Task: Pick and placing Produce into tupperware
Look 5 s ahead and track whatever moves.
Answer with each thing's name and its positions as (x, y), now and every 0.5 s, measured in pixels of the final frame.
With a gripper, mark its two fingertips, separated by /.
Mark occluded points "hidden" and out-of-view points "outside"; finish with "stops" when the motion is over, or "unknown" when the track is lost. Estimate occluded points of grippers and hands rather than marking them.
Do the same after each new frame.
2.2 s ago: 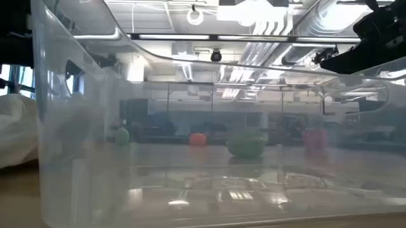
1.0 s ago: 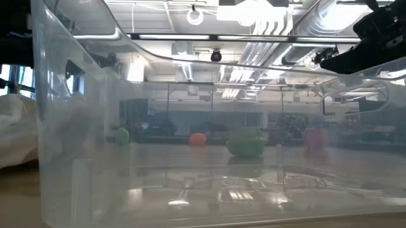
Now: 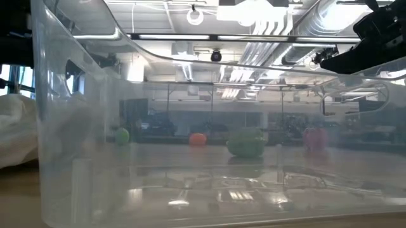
robot's left gripper: (112, 62)/(112, 63) (112, 62)/(112, 63) (112, 48)/(111, 47) (110, 37)/(110, 35) outside outside outside stops
robot's right gripper: (322, 66)/(322, 66) (322, 66)/(322, 66) (322, 66)/(322, 66) (322, 18)/(322, 18) outside outside outside outside outside outside outside

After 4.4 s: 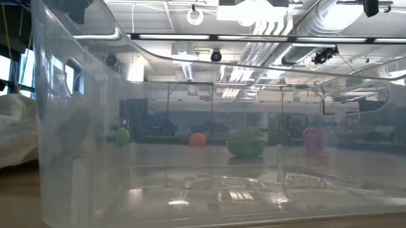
robot's right gripper: outside outside (290, 27)/(293, 31) (295, 69)/(299, 71) (313, 81)/(317, 82) (313, 87)/(320, 88) (309, 107)/(317, 107) (306, 116)/(323, 115) (305, 123)/(324, 124) (310, 141)/(330, 142) (312, 146)/(331, 148)

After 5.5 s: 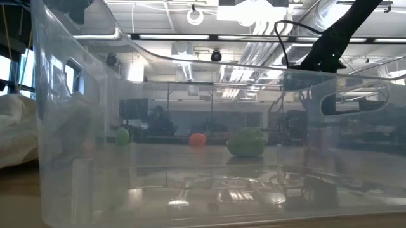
red bell pepper: (318, 139) (322, 138) (325, 138) (327, 137) stops
robot's right gripper: (311, 145)/(331, 146) (316, 145)/(335, 146) (314, 144)/(337, 145) (315, 142)/(337, 143) (316, 141)/(338, 142) (316, 149)/(338, 148) (318, 149)/(338, 149) (318, 137)/(338, 137) (320, 136)/(340, 138) (316, 130)/(335, 131) (314, 94)/(332, 97)

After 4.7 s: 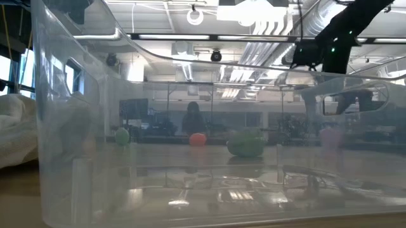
robot's right gripper: (313, 119)/(331, 122) (318, 82)/(337, 83) (329, 92)/(347, 92) (337, 112)/(357, 111) (325, 121)/(346, 122) (327, 128)/(349, 128) (313, 126)/(335, 129) (311, 129)/(333, 132) (318, 130)/(340, 131) (318, 137)/(340, 138) (320, 138)/(342, 139)

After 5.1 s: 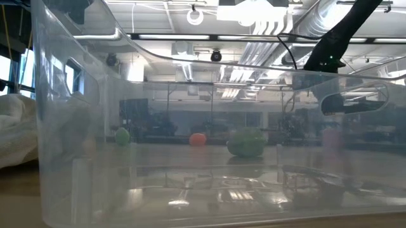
red bell pepper: (332, 137) (336, 137) (336, 137) (330, 137) (322, 137) (308, 137) (300, 132) (288, 123) (277, 115) (261, 95) (240, 55)
robot's right gripper: (322, 139)/(344, 140) (327, 143)/(349, 143) (329, 143)/(349, 143) (328, 143)/(346, 143) (313, 144)/(331, 143) (305, 145)/(321, 144) (294, 139)/(307, 140) (280, 127)/(292, 128) (280, 120)/(288, 125) (265, 104)/(271, 112) outside/(242, 23)

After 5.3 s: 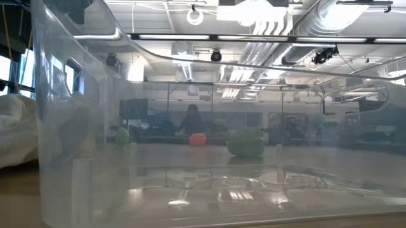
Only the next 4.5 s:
red bell pepper: hidden (251, 16) (247, 62) (243, 108) (225, 132) (206, 134) (217, 135) stops
clear plastic bin: (230, 132) (230, 132) (239, 123) (249, 114) (246, 115) (227, 118) stops
robot's right gripper: outside (291, 21)/(258, 57) (279, 141)/(251, 148) (286, 151)/(255, 156) (264, 152)/(242, 153) (239, 148)/(227, 150) (276, 113)/(253, 122) (334, 78)/(288, 95) outside outside

